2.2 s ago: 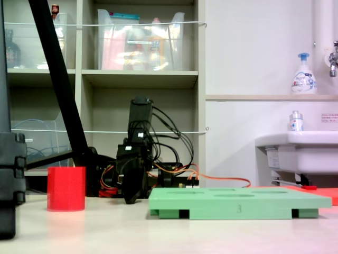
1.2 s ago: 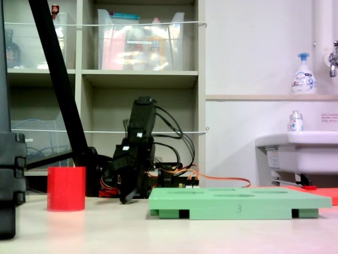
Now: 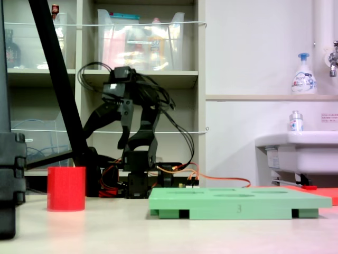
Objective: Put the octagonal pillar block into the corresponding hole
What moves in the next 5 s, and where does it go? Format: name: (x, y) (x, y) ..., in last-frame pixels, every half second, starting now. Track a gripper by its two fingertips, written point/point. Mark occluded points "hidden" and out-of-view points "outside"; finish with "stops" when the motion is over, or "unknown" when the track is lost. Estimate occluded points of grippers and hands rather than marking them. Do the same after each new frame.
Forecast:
red octagonal block: (67, 189) (67, 189) (67, 189) (67, 189) (70, 188) (76, 187) (97, 183) (133, 176) (168, 169) (191, 166) (207, 166)
black gripper: (83, 137)/(121, 148) (68, 143)/(111, 155) (50, 153)/(102, 165) (38, 168)/(95, 181) (46, 175)/(93, 190) (54, 177)/(96, 186) (76, 173)/(118, 180) (113, 167)/(154, 170) (149, 162)/(190, 160) (172, 160)/(213, 154) (185, 160)/(228, 152)

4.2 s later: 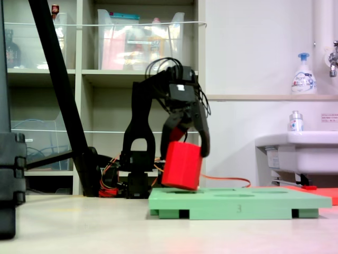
red octagonal block: (182, 166) (198, 166) (213, 166) (226, 168) (230, 175) (233, 182) (233, 190) stops
black gripper: (164, 159)/(204, 156) (177, 160)/(219, 153) (191, 161)/(233, 150) (203, 162)/(246, 150) (206, 167)/(251, 159) (210, 173)/(256, 168) (204, 170)/(254, 168) (173, 115)/(228, 123) (125, 39)/(153, 70) (110, 129)/(127, 151) (130, 203)/(133, 203)

